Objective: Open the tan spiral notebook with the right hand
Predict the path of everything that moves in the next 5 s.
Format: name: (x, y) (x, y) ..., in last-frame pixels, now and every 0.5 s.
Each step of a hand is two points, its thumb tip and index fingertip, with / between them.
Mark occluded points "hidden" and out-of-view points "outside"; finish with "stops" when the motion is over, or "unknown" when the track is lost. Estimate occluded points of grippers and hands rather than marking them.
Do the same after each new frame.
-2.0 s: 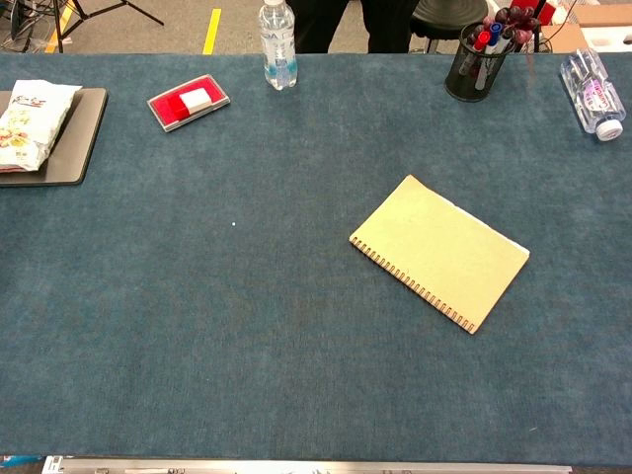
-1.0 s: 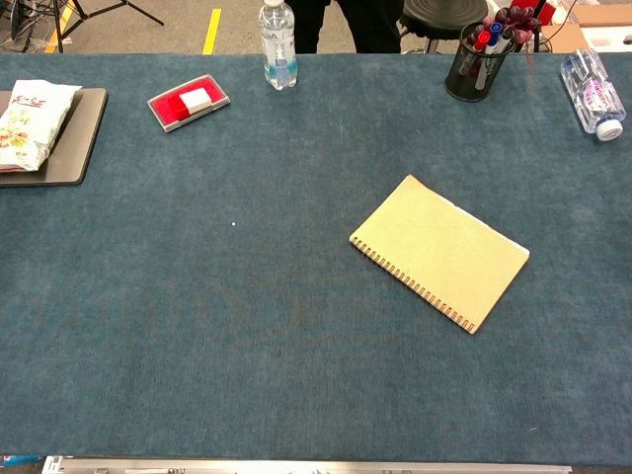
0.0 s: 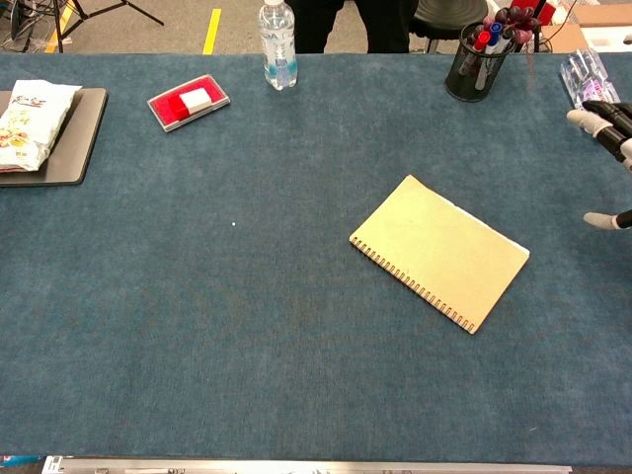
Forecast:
tan spiral notebook: (440, 251) (440, 251) (440, 251) (431, 253) (412, 259) (400, 263) stops
five-fingered robot hand: (586, 217)/(569, 116) (552, 233)/(533, 138) (527, 240)/(509, 148) (509, 251)/(488, 160) (488, 271)/(463, 180) (474, 291)/(443, 197) (484, 286)/(444, 188) (511, 257)/(457, 167) (505, 249)/(440, 177) (484, 255)/(423, 197) (476, 262)/(417, 207)

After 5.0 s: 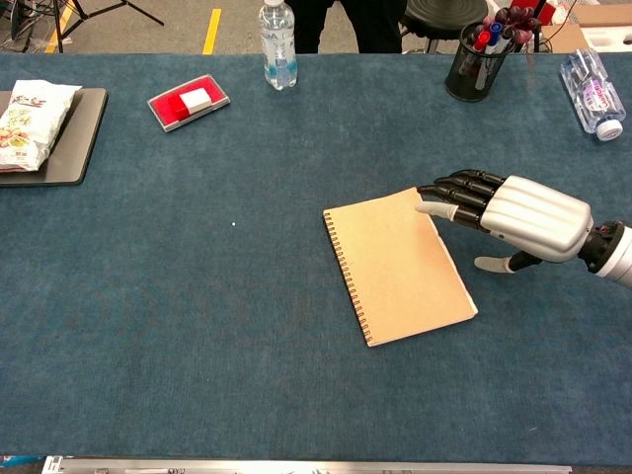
tan spiral notebook: (397, 267) (397, 267) (397, 267) (397, 267) (389, 266) (382, 264) (376, 264) stops
five-fingered robot hand: (476, 262)/(417, 207) (468, 266)/(410, 211) (462, 268)/(405, 214) (457, 271)/(402, 217) (449, 270)/(394, 214) (441, 265)/(388, 207) (436, 265)/(384, 205) (432, 261)/(383, 202) (433, 261)/(384, 202) (432, 261)/(388, 213) (432, 260)/(410, 243)

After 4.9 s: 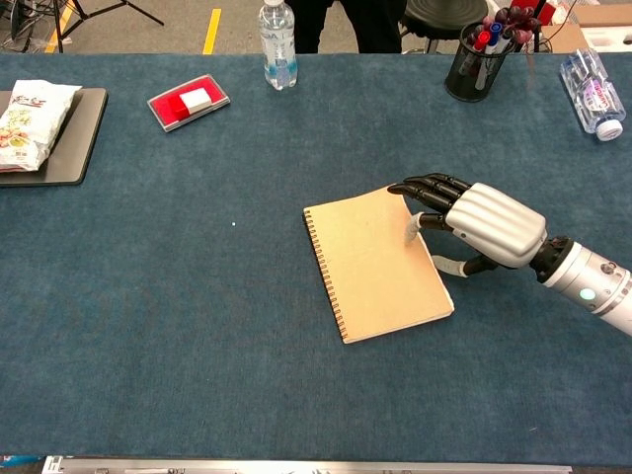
tan spiral notebook: (376, 264) (376, 264) (378, 262) (395, 259) (404, 257) (397, 258) (422, 258) (431, 262) (430, 269) (425, 275) (421, 278)
five-fingered robot hand: (432, 261)/(408, 242) (432, 258)/(420, 248) (433, 254)/(427, 249) (452, 246)/(448, 242) (458, 241)/(455, 237) (446, 238)/(442, 234) (467, 225)/(462, 222) (460, 231)/(456, 228) (440, 255)/(435, 251) (430, 279)/(424, 275) (419, 301)/(385, 214)

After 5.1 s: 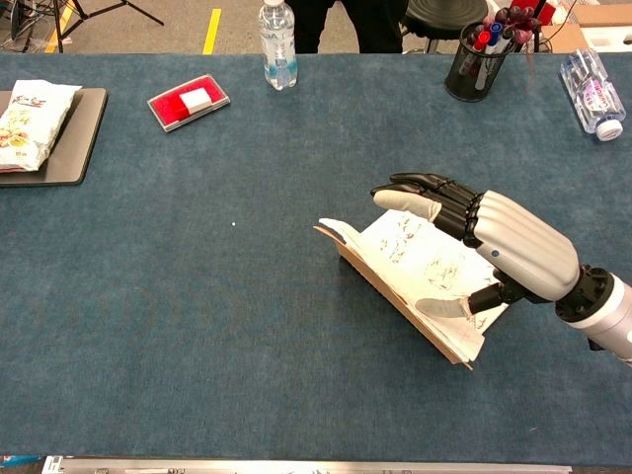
tan spiral notebook: (421, 278) (419, 281) (421, 279) (420, 282) (415, 287) (409, 294) (406, 298) stops
five-fingered robot hand: (417, 305)/(375, 198) (415, 313)/(373, 199) (417, 312)/(377, 193) (414, 316)/(372, 200) (410, 326)/(364, 214) (405, 337)/(357, 229) (403, 335)/(355, 226) (403, 318)/(362, 201) (411, 283)/(381, 153) (442, 253)/(418, 119) (470, 240)/(454, 104)

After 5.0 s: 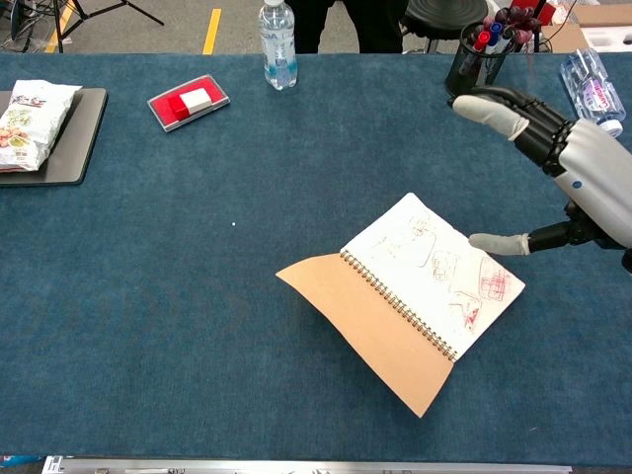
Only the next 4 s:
tan spiral notebook: (404, 297) (404, 297) (404, 297) (398, 304) (396, 307) (393, 311) stops
five-fingered robot hand: (470, 240)/(454, 104) (430, 303)/(390, 192) (413, 342)/(362, 237) (412, 345)/(363, 242) (412, 346)/(364, 243) (417, 343)/(368, 241) (487, 267)/(461, 150) (560, 218)/(546, 93) outside

